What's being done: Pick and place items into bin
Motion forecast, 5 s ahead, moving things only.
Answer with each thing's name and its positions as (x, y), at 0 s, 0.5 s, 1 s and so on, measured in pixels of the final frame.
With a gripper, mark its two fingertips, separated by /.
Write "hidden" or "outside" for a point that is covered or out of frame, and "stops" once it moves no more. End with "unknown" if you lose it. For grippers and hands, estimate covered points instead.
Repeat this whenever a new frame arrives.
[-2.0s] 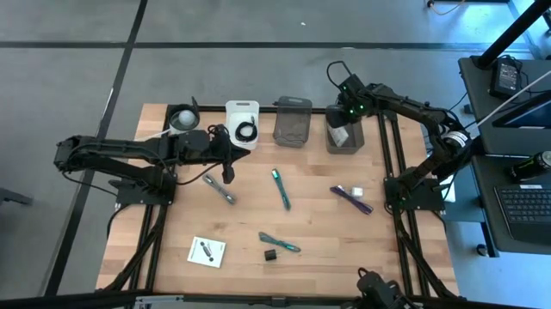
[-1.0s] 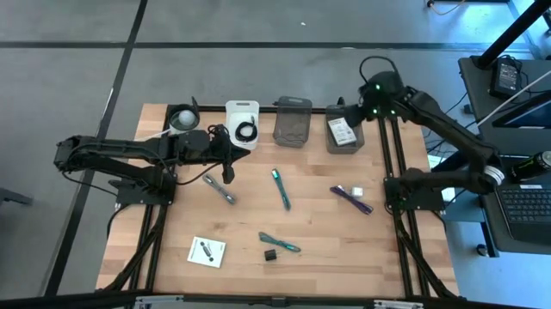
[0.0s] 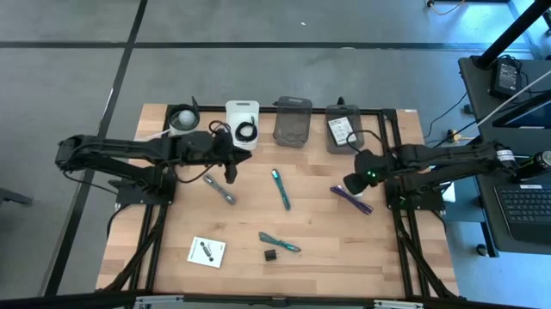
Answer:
teal bundled cable: (281, 189) (281, 189) (281, 189) (281, 189) (281, 189) (281, 190) (281, 190) (292, 150) (289, 106) (289, 119) (294, 124)
robot's left gripper: (251, 153)/(252, 155) (256, 142)/(261, 144) (288, 150)/(294, 151) (285, 176)/(292, 175) (278, 177)/(285, 176) (278, 185)/(284, 184) (279, 186)/(280, 186) (296, 147)/(297, 147) (295, 99)/(296, 99) (297, 112)/(297, 113) (297, 115)/(299, 116)
robot's right gripper: (352, 185)/(357, 183) (359, 183)/(364, 178) (369, 175)/(372, 169) (369, 174)/(373, 168) (368, 173)/(372, 167) (368, 173)/(371, 167) (364, 172)/(368, 166) (362, 171)/(365, 165) (352, 168)/(355, 163) (352, 159)/(356, 155) (352, 159)/(356, 155)

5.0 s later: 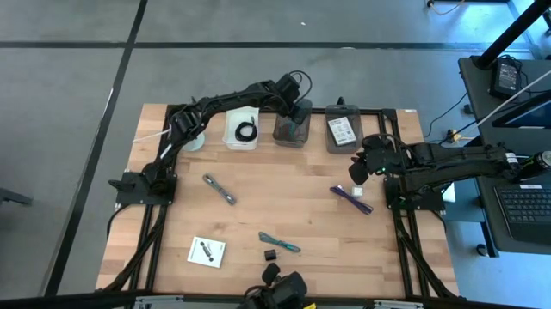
purple bundled cable: (351, 200) (351, 200) (351, 200) (351, 200) (351, 200) (351, 200) (346, 198) (332, 191) (320, 175) (308, 153) (297, 131)
robot's left gripper: (297, 115)/(299, 116) (296, 111)/(300, 113) (307, 109)/(309, 111) (311, 170)/(311, 170) (279, 176)/(279, 176) (245, 169)/(245, 169) (240, 167)/(240, 167) (239, 160)/(239, 160) (237, 161)/(237, 161) (237, 162)/(237, 162) (236, 157)/(236, 157)
robot's right gripper: (352, 159)/(356, 155) (352, 159)/(357, 155) (352, 160)/(356, 156) (351, 168)/(354, 163) (334, 182)/(338, 173) (333, 192)/(338, 183) (340, 197)/(343, 192) (329, 191)/(330, 190) (293, 125)/(294, 124) (288, 94)/(289, 94) (286, 106)/(287, 106)

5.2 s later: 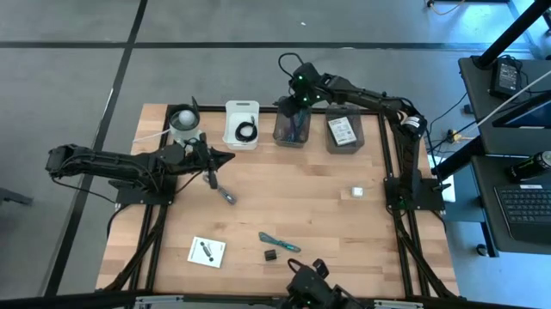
purple bundled cable: (293, 122) (293, 122) (293, 122) (293, 122) (293, 122) (294, 124) (301, 136) (307, 148) (314, 162) (324, 185) (333, 207)
robot's right gripper: (286, 106)/(287, 106) (286, 106)/(287, 106) (286, 106)/(287, 106) (286, 106)/(287, 106) (286, 106)/(287, 106) (286, 104)/(287, 103) (290, 87)/(291, 86) (293, 116)/(294, 115) (305, 159)/(306, 158) (328, 201)/(329, 201) (332, 207)/(335, 204)

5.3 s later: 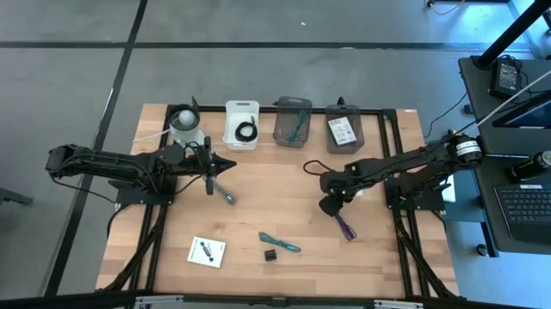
teal bundled cable: (297, 125) (297, 125) (297, 125) (297, 125) (296, 126) (296, 126) (293, 126) (291, 119) (289, 118) (282, 162) (278, 193)
robot's right gripper: (331, 206)/(337, 201) (301, 146)/(307, 139) (278, 87)/(285, 81) (290, 117)/(298, 115) (288, 129)/(296, 127) (291, 135)/(298, 133) (292, 133)/(293, 133) (295, 124)/(295, 124) (290, 119)/(291, 118) (278, 168)/(278, 168) (283, 200)/(283, 199)

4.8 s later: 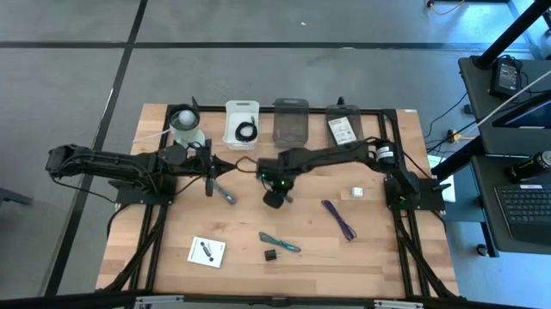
teal bundled cable: (277, 188) (279, 195) (279, 195) (279, 195) (279, 195) (279, 195) (280, 189) (275, 173) (247, 127) (235, 121) (238, 125)
robot's left gripper: (237, 167)/(237, 167) (237, 165)/(237, 165) (237, 162)/(237, 162) (253, 156)/(253, 156) (280, 173)/(280, 173) (284, 183)/(282, 190) (279, 189)/(276, 198) (277, 179)/(277, 179) (244, 120)/(244, 121) (234, 123)/(235, 123) (235, 120)/(238, 122)
robot's right gripper: (279, 193)/(279, 193) (277, 200)/(280, 195) (293, 179)/(296, 171) (346, 173)/(346, 167) (358, 170)/(358, 165) (358, 172)/(358, 166) (358, 172)/(358, 166) (358, 172)/(358, 166) (359, 155)/(361, 151) (364, 144)/(367, 141) (365, 141)/(368, 139)

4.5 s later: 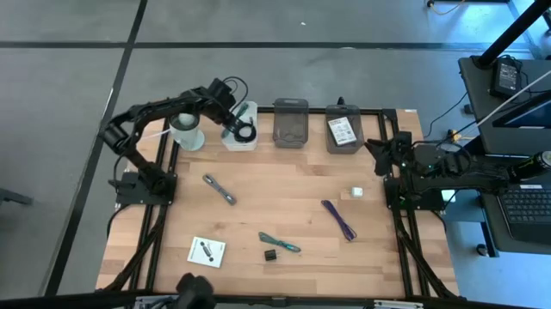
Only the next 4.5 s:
robot's left gripper: (234, 123)/(235, 123) (235, 120)/(238, 122) (242, 110)/(245, 112) (269, 120)/(270, 122) (289, 139)/(289, 139) (288, 161)/(288, 161) (274, 171)/(274, 171) (263, 168)/(263, 168) (252, 159)/(252, 159) (252, 155)/(252, 155)
robot's right gripper: (364, 144)/(367, 141) (365, 141)/(368, 139) (365, 143)/(369, 141) (360, 150)/(363, 148) (371, 151)/(372, 150) (366, 174)/(366, 168) (366, 194)/(365, 178) (354, 201)/(355, 184) (355, 202)/(356, 187) (351, 196)/(351, 190)

